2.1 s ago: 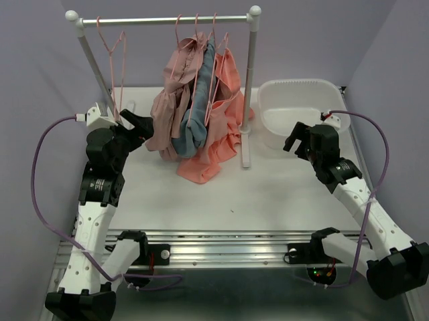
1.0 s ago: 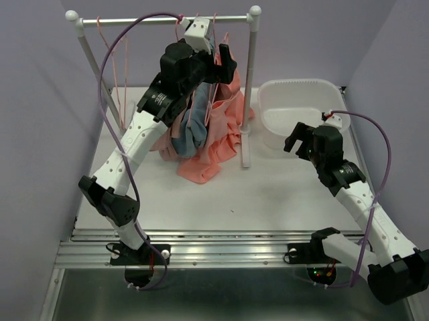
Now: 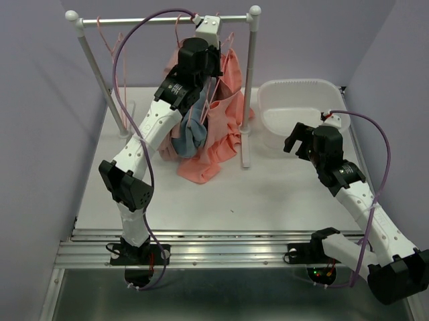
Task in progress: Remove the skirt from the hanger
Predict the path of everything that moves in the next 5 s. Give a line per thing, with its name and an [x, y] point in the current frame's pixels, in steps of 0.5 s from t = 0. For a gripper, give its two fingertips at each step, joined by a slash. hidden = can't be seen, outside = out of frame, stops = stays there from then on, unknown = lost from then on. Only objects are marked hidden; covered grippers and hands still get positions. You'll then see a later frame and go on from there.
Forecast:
salmon pleated skirt: [221, 124] [221, 124] [220, 122] [218, 122] [215, 134] [210, 144] [209, 144] [208, 144] [208, 144] [207, 146] [204, 152]
blue denim skirt: [196, 109] [196, 110] [195, 112] [194, 112] [200, 106] [204, 97] [204, 97] [202, 98] [202, 98] [203, 97] [200, 95]
pink wire hanger: [217, 71] [221, 72] [219, 70] [213, 76] [209, 108] [206, 125] [204, 127] [204, 125] [204, 126] [205, 123] [210, 127]
robot's left gripper: [218, 57]/[218, 57] [222, 56]/[222, 56] [220, 53]/[220, 53] [214, 53]/[214, 53] [206, 92]/[206, 92] [203, 105]/[203, 105] [200, 106]/[200, 106] stops
robot's right gripper: [286, 139]/[309, 146] [287, 139]/[310, 145] [284, 140]/[307, 145] [282, 142]/[305, 146] [259, 158]/[278, 151] [224, 178]/[234, 157] [210, 171]/[214, 145] [203, 175]/[204, 153] [200, 171]/[201, 157] [200, 164]/[200, 164] [204, 173]/[204, 173]

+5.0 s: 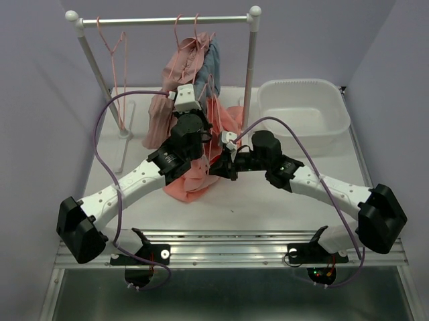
salmon pleated skirt: [204, 152] [202, 159] [204, 162] [208, 163] [213, 163] [215, 167] [225, 174] [225, 174] [226, 173] [235, 162] [280, 99]
blue denim skirt: [200, 95] [196, 95] [200, 95] [202, 96] [204, 97] [204, 99] [204, 99] [204, 99] [204, 101] stops
pink wire hanger: [210, 127] [208, 129] [206, 137] [200, 152] [194, 167] [191, 172] [188, 164] [187, 164] [186, 167] [181, 172] [183, 170]
robot's left gripper: [199, 105]/[199, 105] [195, 104]/[195, 104] [199, 106]/[199, 106] [200, 124]/[200, 124] [194, 155]/[194, 155] [189, 160]/[189, 160] [189, 151]/[189, 151] [190, 151]/[190, 151] [187, 156]/[187, 156] [181, 159]/[181, 159] [184, 159]/[184, 159]
robot's right gripper: [204, 173]/[204, 173] [203, 180]/[203, 180] [210, 185]/[210, 185] [227, 165]/[227, 165] [244, 137]/[244, 137] [230, 154]/[244, 144] [227, 162]/[242, 142] [227, 149]/[227, 149] [238, 131]/[238, 131] [251, 107]/[251, 107] [308, 8]/[308, 8]

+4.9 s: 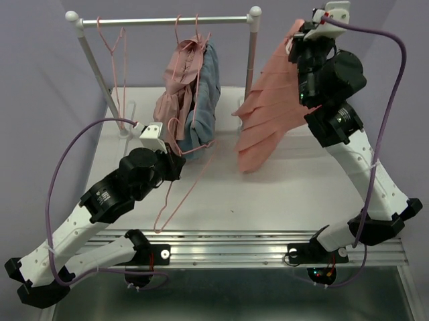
salmon pleated skirt: [278, 102] [293, 86] [317, 79] [319, 89] [298, 108] stops
pink wire hanger: [183, 171] [186, 168] [188, 167] [190, 166] [192, 164] [192, 164] [187, 152] [191, 131] [213, 103] [228, 74] [237, 65]
robot's left gripper: [184, 159]/[184, 159] [186, 157]/[186, 157] [188, 155]/[188, 155] [190, 153]/[190, 153] [193, 152]/[193, 152] [195, 152]/[195, 152] [187, 140]/[187, 140] [191, 109]/[191, 109] [214, 88]/[214, 88] [230, 55]/[230, 55] [233, 42]/[233, 42]
robot's right gripper: [302, 19]/[302, 19] outside outside [328, 40]/[328, 40] [320, 82]/[320, 82] [305, 101]/[326, 108] [310, 86]/[333, 94] [308, 90]/[330, 98] [306, 97]/[328, 105] [308, 103]/[330, 111] [313, 103]/[335, 112]

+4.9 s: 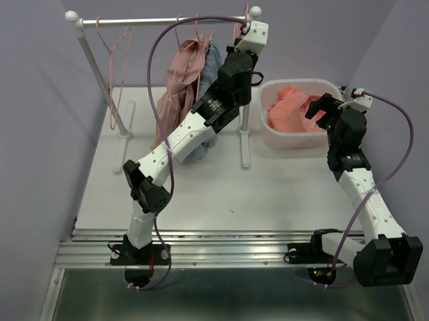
pink wire hanger: [239, 66] [232, 62] [227, 60] [228, 65] [230, 69] stops
robot's left gripper: [235, 48]/[235, 48] [227, 32]/[227, 32] [230, 36]/[230, 36] [232, 46]/[232, 46] [221, 39]/[237, 41] [217, 48]/[247, 53] [190, 60]/[219, 62] [194, 61]/[217, 62] [199, 56]/[208, 56] [204, 57]/[204, 57] [207, 57]/[207, 57]
robot's right gripper: [313, 101]/[336, 110] [312, 104]/[335, 113] [312, 105]/[334, 114] [312, 106]/[334, 115] [313, 106]/[335, 115] [312, 108]/[335, 116] stops

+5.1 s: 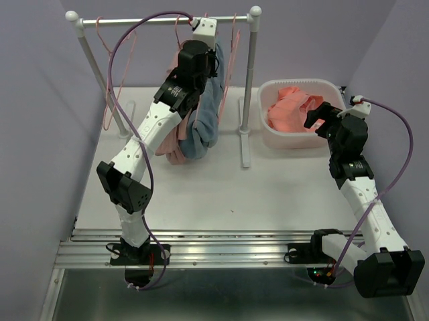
blue denim skirt: [204, 105] [208, 100] [202, 117] [199, 143] [197, 163] [195, 168] [193, 173] [202, 171] [221, 167] [262, 142] [297, 103]
pink wire hanger: [204, 70] [204, 66] [199, 93] [194, 121] [191, 137] [190, 142] [190, 147] [190, 160] [189, 169] stops
robot's left gripper: [208, 57]/[208, 57] [207, 49]/[207, 49] [199, 66]/[199, 66] [198, 109]/[198, 109] [193, 121]/[193, 121] [192, 127]/[192, 127] [191, 130]/[191, 130] [188, 143]/[188, 143] [185, 158]/[185, 158] [182, 157]/[182, 157] [180, 158]/[180, 158]
robot's right gripper: [310, 111]/[333, 119] [310, 111]/[333, 119] [309, 111]/[332, 118] [284, 129]/[305, 130] [224, 199]/[236, 180] [200, 204]/[211, 182] [196, 197]/[196, 197] [225, 167]/[225, 167] [271, 133]/[271, 133] [310, 91]/[310, 91] [340, 24]/[340, 24]

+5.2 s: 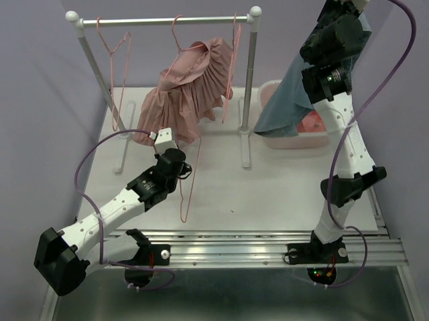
blue denim skirt: [310, 82] [313, 66] [300, 94] [296, 96] [295, 97] [295, 99] [293, 99] [291, 101] [291, 103] [293, 103] [295, 103]
pink wire hanger: [188, 171] [189, 171] [189, 171] [190, 169] [189, 169] [189, 170] [190, 168] [193, 159] [197, 138] [202, 110] [204, 96]
robot's left gripper: [181, 158]/[181, 158] [183, 158]/[183, 158] [183, 158]/[183, 158] [184, 156]/[184, 156] [183, 156]/[183, 156] [183, 157]/[183, 157] [184, 155]/[184, 155] [189, 147]/[189, 147] [194, 122]/[194, 122] [198, 94]/[198, 94] [204, 58]/[204, 58]
robot's right gripper: outside [350, 9]/[350, 9] [327, 70]/[327, 70] [311, 110]/[311, 110] [306, 112]/[311, 113] [301, 90]/[323, 94] [292, 90]/[306, 92] [307, 110]/[307, 110] [303, 120]/[307, 121] [303, 101]/[325, 107] [311, 97]/[335, 104]

